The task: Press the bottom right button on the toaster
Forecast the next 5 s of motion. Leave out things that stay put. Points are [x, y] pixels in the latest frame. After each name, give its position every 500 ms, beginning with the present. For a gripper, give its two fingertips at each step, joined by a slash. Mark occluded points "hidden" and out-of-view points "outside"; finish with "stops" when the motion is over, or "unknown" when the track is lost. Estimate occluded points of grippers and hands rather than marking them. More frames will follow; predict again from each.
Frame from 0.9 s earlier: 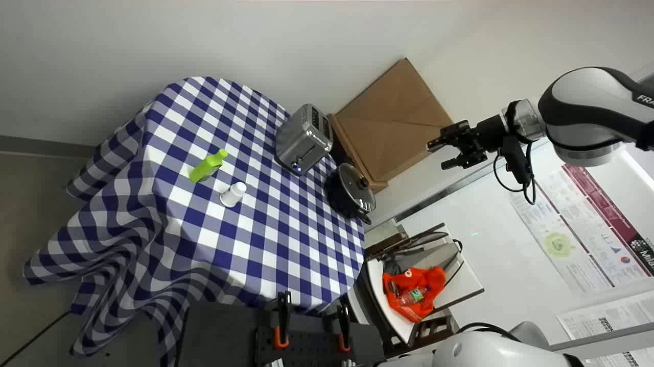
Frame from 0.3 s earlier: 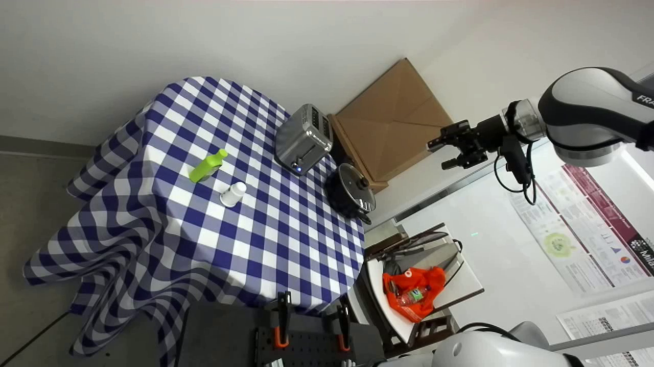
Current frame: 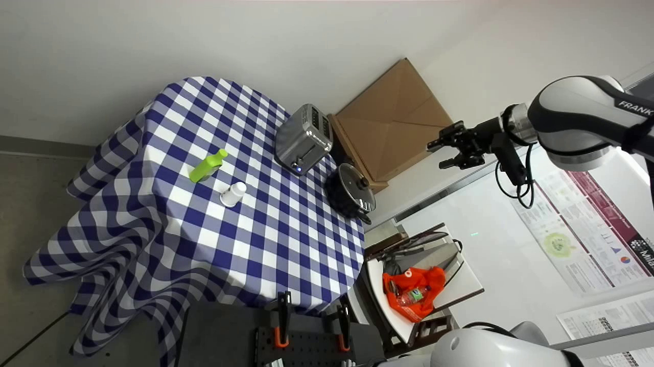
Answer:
gripper: [440, 166]/[427, 150] [417, 166]/[413, 161] [390, 166]/[390, 166] [365, 173]/[364, 173] [337, 177]/[337, 177] [320, 184]/[320, 184] [309, 181]/[309, 181] [302, 179]/[302, 179] [300, 172]/[300, 172] [307, 188]/[307, 188] [308, 189]/[308, 188]

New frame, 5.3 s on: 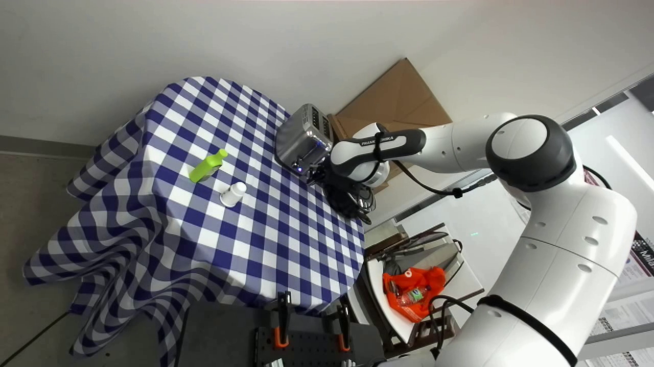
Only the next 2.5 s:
gripper: [309, 184]/[308, 184] [304, 182]/[304, 182] [304, 180]/[303, 180] [299, 175]/[299, 175] [302, 168]/[302, 168] [310, 179]/[302, 176]

